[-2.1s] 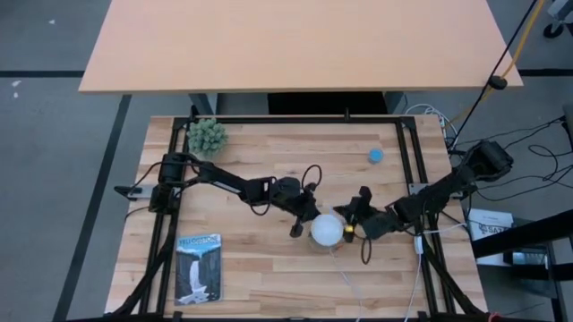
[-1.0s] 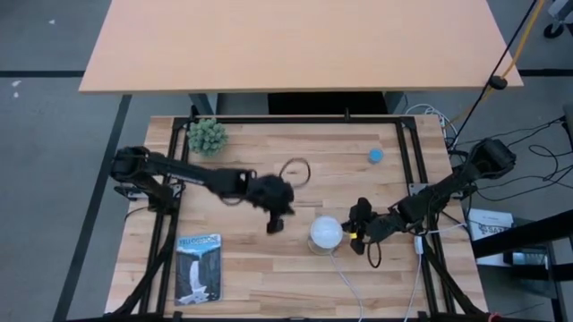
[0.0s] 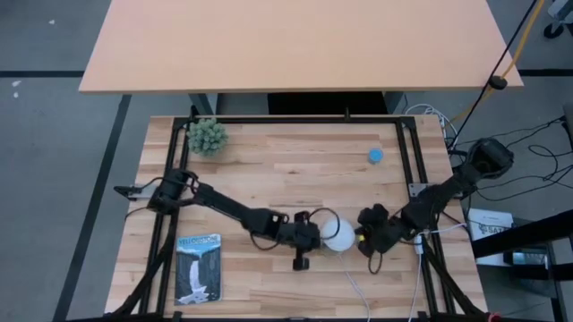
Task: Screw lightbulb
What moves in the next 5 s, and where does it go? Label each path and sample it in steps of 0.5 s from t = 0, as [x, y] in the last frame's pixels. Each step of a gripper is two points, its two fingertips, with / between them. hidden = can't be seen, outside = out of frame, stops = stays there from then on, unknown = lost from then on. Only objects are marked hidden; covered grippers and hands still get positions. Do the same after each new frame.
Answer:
white lightbulb: [338, 234] [338, 234] [325, 225] [312, 211] [306, 206] [306, 206] [306, 206] [306, 206] [310, 204] [313, 202] [317, 200]
round lamp socket base with white cord: [334, 241] [334, 241] [322, 232] [309, 220] [304, 216] [304, 216] [304, 216] [304, 216] [308, 216] [310, 216] [313, 214]
robot's left gripper: [317, 247]/[317, 247] [315, 247]/[315, 247] [312, 251]/[312, 251] [304, 238]/[304, 238] [278, 206]/[278, 206] [277, 203]/[277, 203] [290, 211]/[290, 211] [303, 200]/[303, 200] [311, 203]/[311, 203] [313, 208]/[313, 208] [310, 211]/[310, 211]
robot's right gripper: [354, 232]/[354, 232] [348, 250]/[348, 250] [325, 239]/[325, 239] [313, 226]/[313, 226] [332, 228]/[332, 228] [338, 206]/[338, 206] [318, 221]/[318, 221] [304, 219]/[304, 219] [301, 216]/[301, 216] [302, 215]/[302, 215] [312, 212]/[312, 212]

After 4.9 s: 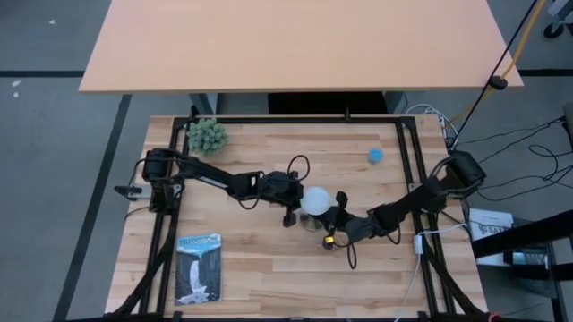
round lamp socket base with white cord: [312, 216] [320, 210] stops
robot's right gripper: [310, 212]/[310, 212] [320, 209]/[320, 209] [323, 220]/[323, 220] [330, 218]/[330, 218] [328, 214]/[328, 214] [321, 206]/[321, 206] [327, 204]/[327, 204] [324, 212]/[327, 207] [323, 203]/[331, 194] [317, 201]/[324, 192] [316, 204]/[320, 197]

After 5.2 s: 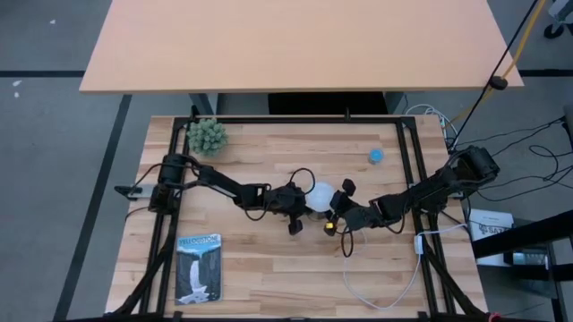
robot's left gripper: [305, 213]/[305, 213] [306, 218]/[306, 218] [302, 206]/[302, 206] [301, 199]/[301, 199] [302, 214]/[302, 214] [310, 212]/[310, 212] [309, 203]/[309, 203] [304, 190]/[304, 191] [303, 190]/[303, 190] [302, 198]/[302, 198] [300, 201]/[300, 201]

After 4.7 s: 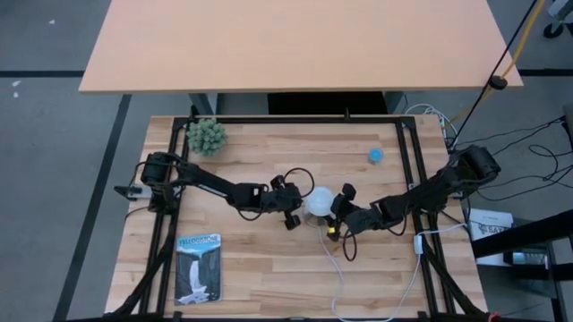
robot's left gripper: [301, 200]/[301, 200] [300, 202]/[301, 202] [307, 198]/[307, 198] [315, 196]/[315, 196] [315, 205]/[315, 205] [313, 213]/[313, 213] [306, 221]/[306, 221] [310, 194]/[310, 194] [315, 200]/[315, 200] [312, 210]/[312, 210] [306, 220]/[306, 220]
robot's right gripper: [317, 213]/[321, 202] [337, 219]/[342, 209] [328, 231]/[329, 227] [319, 214]/[319, 214] [319, 212]/[319, 212] [320, 212]/[320, 212] [324, 208]/[324, 208] [319, 212]/[319, 212] [319, 205]/[319, 205] [322, 206]/[322, 206] [324, 208]/[324, 208]

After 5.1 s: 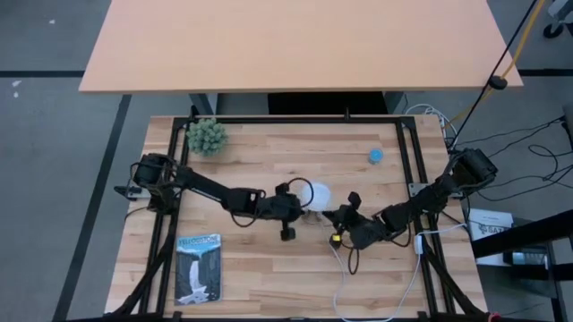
robot's left gripper: [303, 214]/[303, 214] [300, 201]/[300, 201] [300, 199]/[300, 199] [304, 198]/[304, 198] [311, 196]/[311, 196] [308, 212]/[308, 212] [300, 216]/[300, 216] [299, 212]/[299, 212] [300, 202]/[300, 202] [307, 201]/[307, 201] [307, 202]/[307, 202]
robot's right gripper: [323, 211]/[323, 211] [323, 215]/[323, 215] [322, 215]/[323, 214] [316, 220]/[320, 212] [316, 210]/[317, 209] [321, 205]/[321, 205] [323, 206]/[323, 206] [322, 215]/[324, 211] [319, 216]/[325, 203] [309, 209]/[314, 195] [306, 203]/[310, 192]

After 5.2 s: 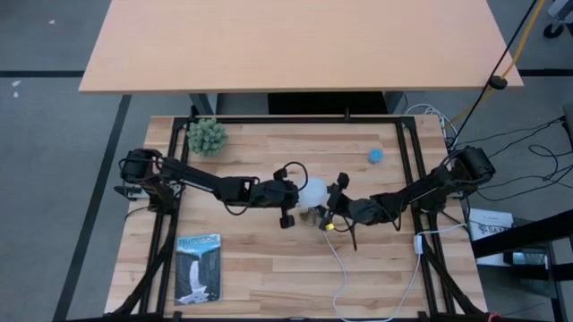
white lightbulb: [312, 192] [323, 182] [332, 182] [337, 185] [335, 187] [333, 190] stops
robot's left gripper: [305, 199]/[305, 199] [299, 190]/[299, 190] [293, 194]/[293, 194] [294, 198]/[294, 198] [294, 199]/[294, 199] [292, 197]/[292, 197] [289, 202]/[289, 202] [271, 209]/[271, 209] [244, 202]/[244, 202] [235, 200]/[235, 200] [235, 200]/[235, 200]
robot's right gripper: [307, 199]/[312, 188] [319, 187]/[325, 179] [334, 192]/[341, 186] [335, 193]/[342, 187] [334, 194]/[342, 186] [354, 201]/[361, 192] [370, 211]/[371, 210] stops

